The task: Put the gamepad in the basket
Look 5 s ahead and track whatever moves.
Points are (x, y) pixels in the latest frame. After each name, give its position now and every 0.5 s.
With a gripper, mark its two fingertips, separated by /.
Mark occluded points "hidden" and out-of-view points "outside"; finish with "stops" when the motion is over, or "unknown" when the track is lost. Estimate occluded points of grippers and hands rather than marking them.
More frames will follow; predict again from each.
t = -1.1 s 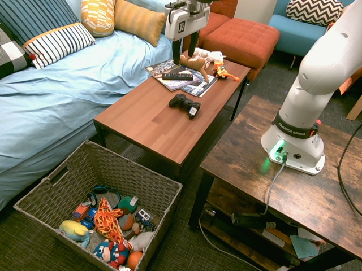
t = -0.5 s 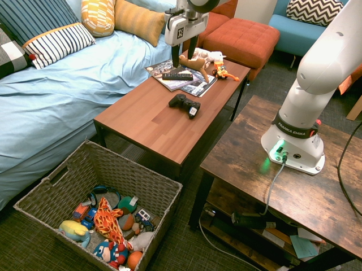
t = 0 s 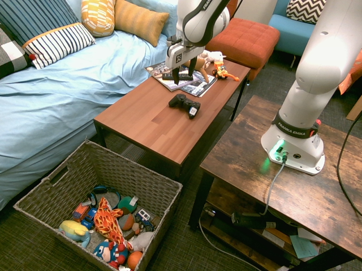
black gamepad: (185, 105) (185, 105) (185, 105) (185, 105) (184, 105) (184, 106) (169, 94) (137, 91) (111, 120) (107, 170) (110, 193)
robot gripper: (176, 84)/(190, 76) (179, 94)/(192, 86) (181, 104)/(193, 96) (182, 111)/(194, 102) (182, 110)/(192, 103) (182, 110)/(191, 103) (166, 99)/(176, 92) (134, 97)/(145, 88) (108, 126)/(120, 117) (104, 176)/(115, 166) (103, 192)/(117, 179)

